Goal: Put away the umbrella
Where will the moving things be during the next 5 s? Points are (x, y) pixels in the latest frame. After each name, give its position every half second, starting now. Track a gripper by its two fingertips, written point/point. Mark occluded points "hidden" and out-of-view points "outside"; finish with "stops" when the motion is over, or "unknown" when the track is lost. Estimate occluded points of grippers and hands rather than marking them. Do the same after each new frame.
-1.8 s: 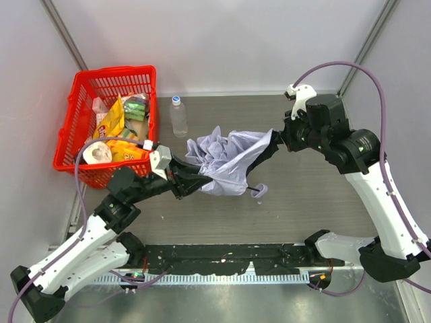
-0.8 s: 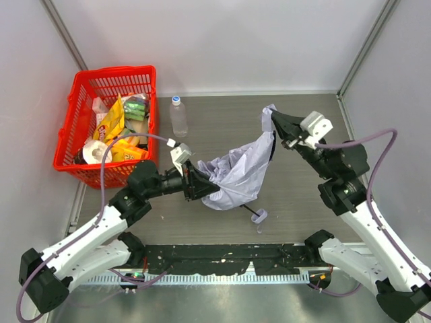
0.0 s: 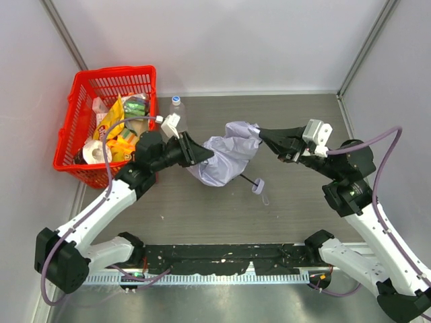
lavender folding umbrella: (226, 155) (240, 131) (245, 118) (247, 114) (246, 132) (239, 161) (233, 172) (233, 173) (225, 180) (219, 178) (216, 172)
robot's left gripper: (210, 153)/(213, 153) (217, 127)/(219, 124) (224, 118)/(224, 115) (225, 112)/(225, 111) (224, 130)/(225, 133) (221, 155)/(220, 159) (220, 158)/(220, 162) (220, 159)/(219, 163) (223, 165)/(222, 168) (223, 160)/(222, 165) (225, 150)/(224, 155)
robot's right gripper: (255, 128)/(255, 128) (224, 174)/(224, 174) (232, 180)/(237, 173) (245, 199)/(257, 193) (263, 148)/(280, 139) (243, 156)/(259, 142) (239, 166)/(252, 151) (238, 178)/(247, 162) (221, 186)/(229, 171) (213, 183)/(219, 170) (211, 171)/(212, 169)

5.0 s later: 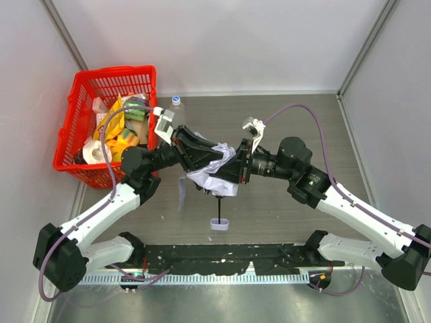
lavender folding umbrella: (215, 172) (246, 153) (285, 121) (268, 152) (246, 185) (235, 199) (234, 200) (235, 200) (238, 199) (238, 200) (241, 200)
robot's left gripper: (225, 150)/(224, 155) (201, 133)/(211, 145) (177, 144)/(195, 150) (180, 160)/(194, 164) (193, 176)/(204, 177) (198, 203)/(210, 190) (205, 200)/(214, 182) (212, 191)/(220, 175) (215, 191)/(223, 178) (217, 194)/(225, 178) (224, 187)/(226, 183)
robot's right gripper: (211, 171)/(212, 169) (238, 160)/(244, 156) (287, 112)/(292, 109) (253, 168)/(255, 163) (229, 188)/(232, 185) (221, 201)/(223, 200) (220, 201)/(223, 200) (220, 201)/(223, 199) (223, 201)/(225, 198) (222, 199)/(225, 197) (225, 198)/(228, 195)

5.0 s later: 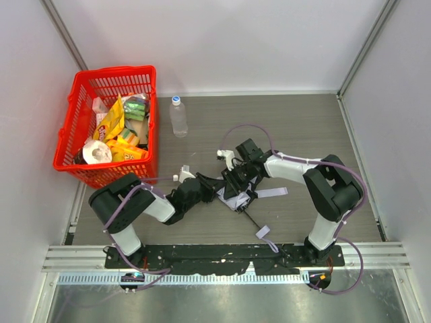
robot's left gripper: (224, 186)/(226, 183) (223, 191)/(226, 186) (221, 196)/(225, 190) (218, 197)/(222, 191) (214, 198)/(218, 192) (211, 198)/(215, 192) (207, 199)/(218, 185) (211, 199)/(224, 183) (224, 195)/(227, 191) (223, 197)/(226, 193) (219, 200)/(223, 196)
robot's right gripper: (225, 198)/(228, 195) (225, 190)/(239, 180) (216, 205)/(230, 190) (225, 212)/(239, 198) (218, 213)/(230, 196) (218, 209)/(226, 199) (223, 206)/(228, 200) (226, 205)/(230, 203) (227, 207)/(231, 204) (223, 206)/(237, 196) (220, 215)/(234, 201)

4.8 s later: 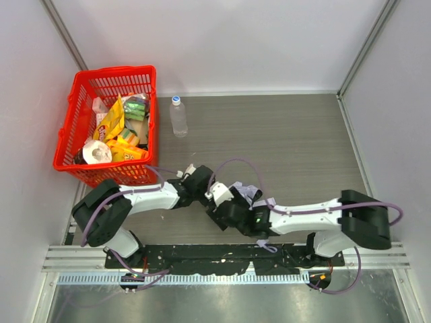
lavender folding umbrella: (243, 205) (240, 205) (237, 207) (236, 209) (236, 208) (236, 209) (236, 209) (233, 212) (231, 214) (230, 211) (226, 187)
robot's left gripper: (221, 199)/(224, 195) (217, 200)/(221, 195) (211, 204)/(225, 188) (219, 203)/(231, 188) (225, 197)/(226, 196) (225, 197)/(226, 196) (221, 200)/(226, 194) (215, 205)/(228, 189) (218, 203)/(227, 190) (220, 190)/(224, 185) (213, 169)/(217, 164)
robot's right gripper: (219, 214)/(233, 201) (228, 209)/(231, 205) (229, 208)/(234, 205) (226, 211)/(229, 209) (227, 210)/(231, 209) (221, 210)/(235, 199) (228, 204)/(233, 201) (224, 208)/(227, 207) (220, 206)/(223, 206) (217, 199)/(225, 198) (233, 165)/(246, 168)

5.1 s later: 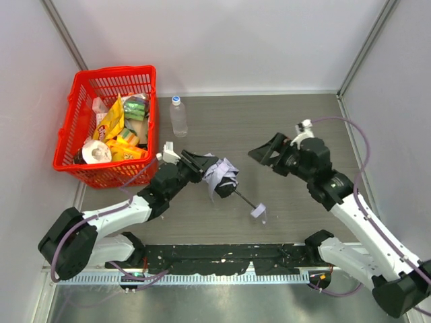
lavender folding umbrella: (225, 180) (227, 149) (228, 125) (230, 123) (233, 127) (233, 148) (232, 168) (225, 178) (232, 185) (231, 196) (222, 209)
robot's left gripper: (213, 161)/(215, 157) (218, 119)/(217, 115) (217, 109)/(215, 105) (218, 106)/(215, 103) (224, 110)/(220, 106) (226, 124)/(223, 119) (225, 154)/(226, 147) (214, 167)/(218, 160) (221, 174)/(226, 168) (222, 187)/(229, 181) (213, 200)/(220, 195)
robot's right gripper: (250, 153)/(264, 161) (242, 152)/(244, 169) (227, 144)/(223, 164) (220, 148)/(216, 167) (216, 152)/(214, 161) (231, 153)/(231, 153) (235, 140)/(235, 140) (234, 146)/(234, 146) (237, 158)/(237, 158) (232, 183)/(232, 183) (220, 199)/(220, 199)

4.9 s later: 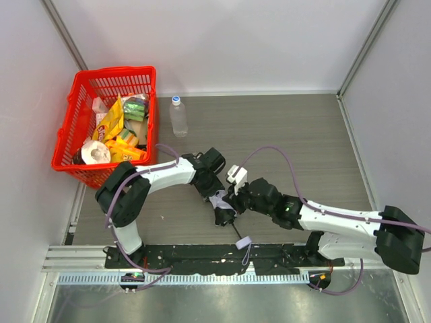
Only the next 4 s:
robot's left gripper: (214, 200)/(221, 194) (212, 200)/(219, 195) (211, 199)/(218, 194) (210, 198)/(217, 192) (215, 198)/(222, 193) (220, 197)/(227, 192) (217, 199)/(223, 192) (212, 200)/(218, 193) (211, 194)/(216, 187)
robot's right gripper: (223, 198)/(223, 198) (214, 201)/(214, 201) (211, 200)/(211, 200) (210, 201)/(210, 201) (211, 202)/(211, 202) (212, 203)/(212, 203) (210, 203)/(210, 202) (205, 207)/(206, 206) (218, 220)/(221, 217)

